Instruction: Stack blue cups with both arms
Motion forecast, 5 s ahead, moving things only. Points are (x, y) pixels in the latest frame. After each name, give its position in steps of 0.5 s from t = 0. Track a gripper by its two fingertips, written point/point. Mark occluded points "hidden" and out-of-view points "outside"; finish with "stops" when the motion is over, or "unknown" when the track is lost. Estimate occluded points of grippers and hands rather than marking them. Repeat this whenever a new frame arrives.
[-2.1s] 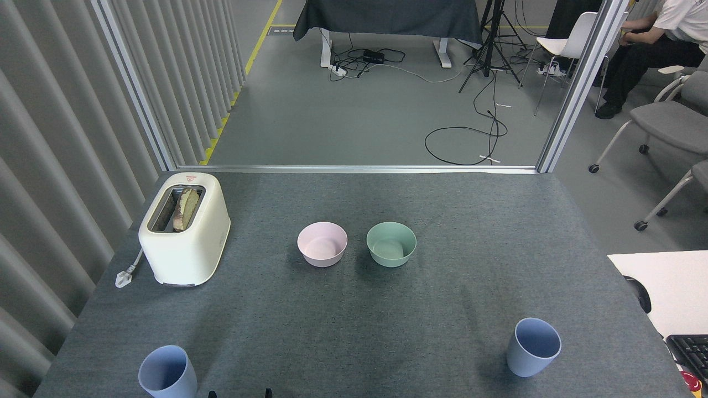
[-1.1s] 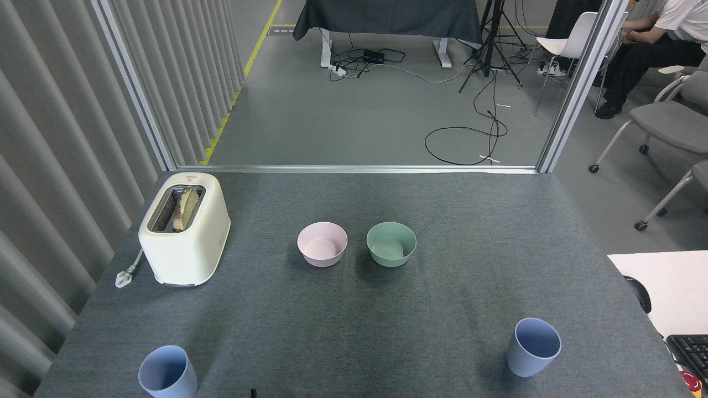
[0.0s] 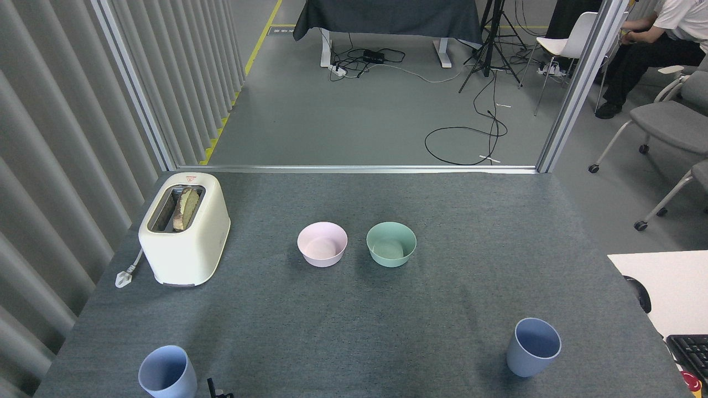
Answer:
blue cup: (168, 375) (173, 368) (166, 371) (166, 368) (194, 359) (308, 342) (342, 337) (338, 340) stops
left gripper: (157, 396)/(209, 379) (154, 387)/(210, 364) (145, 380)/(196, 360) (148, 373)/(193, 356) (178, 364)/(222, 350) (286, 348)/(334, 342) (320, 338)/(366, 340) (315, 342)/(362, 346) (305, 357)/(355, 369) (282, 388)/(334, 396) outside

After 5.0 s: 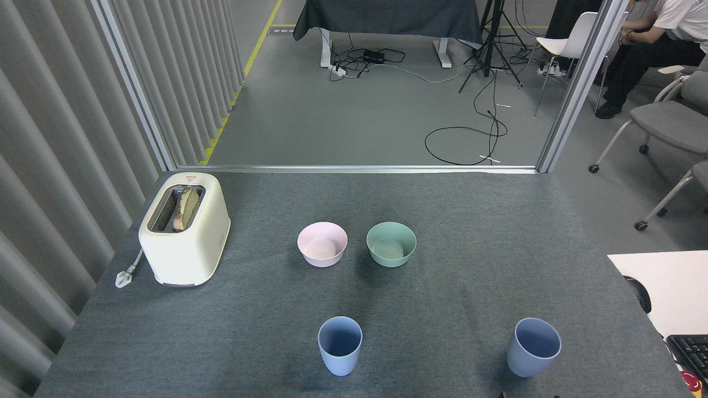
blue cup: (533, 347) (533, 347) (534, 343) (532, 343) (516, 308) (375, 268) (343, 304) (342, 315) (343, 323) (342, 330) (341, 330)
right gripper: (502, 392)/(556, 396) (513, 358)/(565, 363) (509, 347)/(560, 350) (500, 341)/(555, 350) (490, 306)/(541, 315) (352, 274)/(399, 268) (319, 312)/(370, 304) (317, 322)/(369, 314) (316, 325)/(368, 312) (312, 324)/(363, 300) (383, 299)/(434, 284)

